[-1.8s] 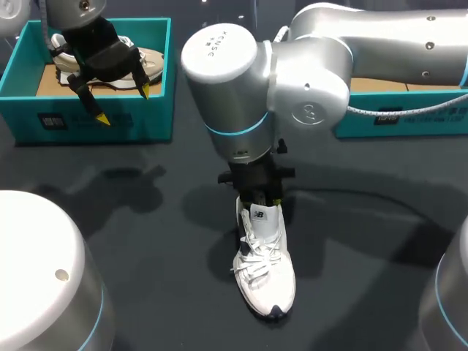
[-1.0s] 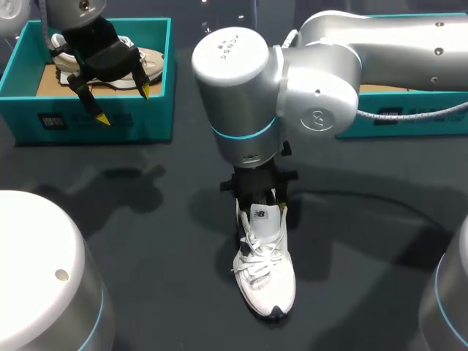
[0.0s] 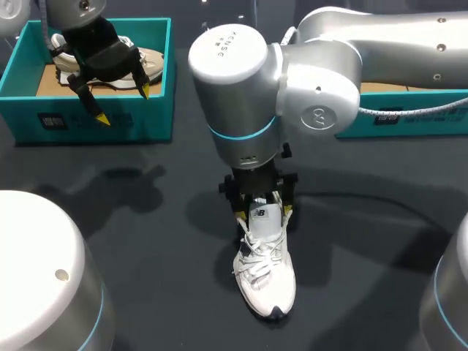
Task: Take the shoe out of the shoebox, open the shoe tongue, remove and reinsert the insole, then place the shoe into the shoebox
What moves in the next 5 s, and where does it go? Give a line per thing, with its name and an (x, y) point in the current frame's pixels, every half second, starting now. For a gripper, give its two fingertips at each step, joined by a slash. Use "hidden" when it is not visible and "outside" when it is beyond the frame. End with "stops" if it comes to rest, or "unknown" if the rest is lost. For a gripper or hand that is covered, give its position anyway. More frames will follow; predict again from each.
robot's right gripper: (246, 217)/(281, 212) (242, 220)/(285, 216) (240, 234)/(284, 231) (252, 253)/(279, 249) (250, 238)/(271, 234) (250, 225)/(263, 222) (250, 216)/(264, 213) (249, 215)/(262, 212) (233, 198)/(258, 182) (225, 204)/(248, 168) (234, 185)/(239, 144)

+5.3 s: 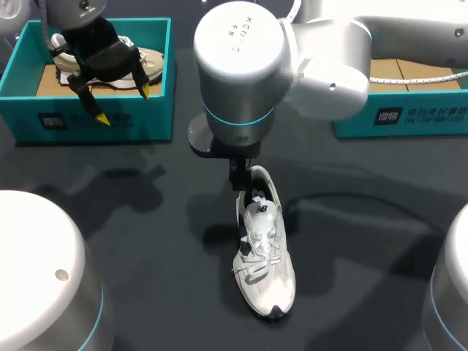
white sneaker: (264, 245) (264, 245) (264, 245) (264, 245) (265, 244) (265, 244) (270, 229) (278, 212) (297, 194) (333, 144) (360, 106)
robot's right gripper: (240, 188)/(241, 148) (247, 187)/(244, 149) (253, 188)/(249, 154) (256, 190)/(254, 164) (252, 190)/(251, 173) (254, 195)/(253, 173) (253, 185)/(253, 180) (263, 149)/(262, 144) (274, 135)/(273, 129) (311, 81)/(310, 76) (344, 40)/(343, 35)

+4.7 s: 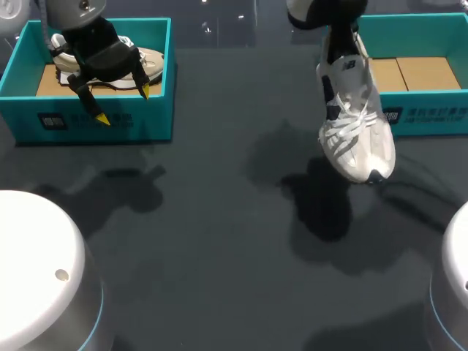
white sneaker: (355, 108) (365, 105) (411, 66) (449, 36) (457, 41) (461, 44) (451, 40) (440, 35) (432, 37) (426, 43) (420, 50)
robot's right gripper: (335, 44)/(333, 39) (345, 41)/(344, 36) (387, 3)/outside outside outside outside outside outside outside outside outside

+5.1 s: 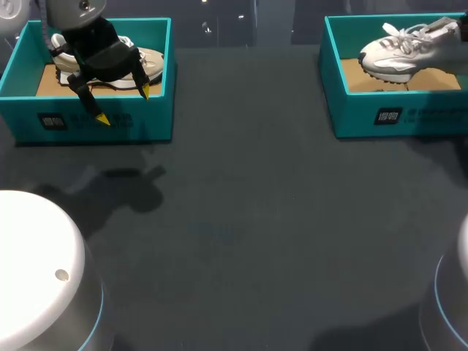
white sneaker: (418, 51) (417, 64) (415, 77) (414, 88) stops
robot's left gripper: (142, 100)/(109, 123) (142, 100)/(109, 123) (142, 100)/(109, 123) (142, 100)/(109, 123) (142, 100)/(109, 123) (142, 100)/(109, 123) (142, 100)/(109, 123) (142, 100)/(109, 123) (142, 100)/(109, 123) (142, 100)/(109, 123) (116, 80)/(78, 97)
robot's right gripper: outside outside outside outside outside (464, 97)/outside (461, 94)/outside (454, 86)/outside (448, 69)/outside (446, 66)/outside (444, 67)/outside

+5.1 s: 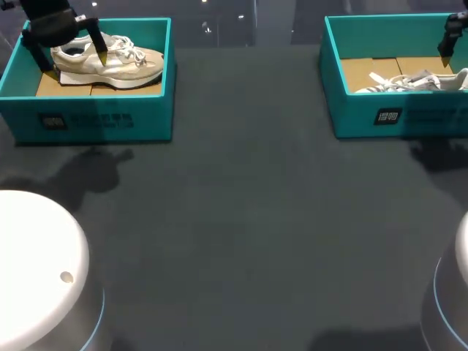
robot's left gripper: (104, 69)/(65, 84) (89, 59)/(48, 67) (71, 54)/(30, 60) (58, 29)/(18, 33) (52, 26)/(13, 28) (53, 18)/(16, 19) (59, 25)/(24, 25) (66, 39)/(32, 37) (68, 50)/(42, 48) (64, 57)/(44, 55) (64, 64)/(47, 61)

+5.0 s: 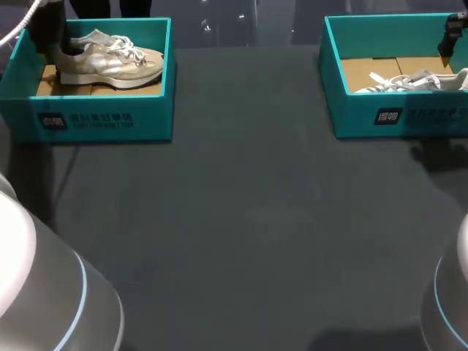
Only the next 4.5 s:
beige sneaker: (107, 61) (103, 54) (99, 48) (95, 25) (92, 9) (102, 5) (137, 19) (166, 41) (189, 68) (241, 123)
robot's left gripper: (64, 64)/(47, 61) (57, 64)/(50, 63) (50, 51)/(43, 50) (42, 21)/(35, 21) (36, 14)/(28, 13) outside (67, 12)/(58, 12) (95, 38)/(85, 37) (109, 58)/(100, 58) (164, 121)/(155, 121)

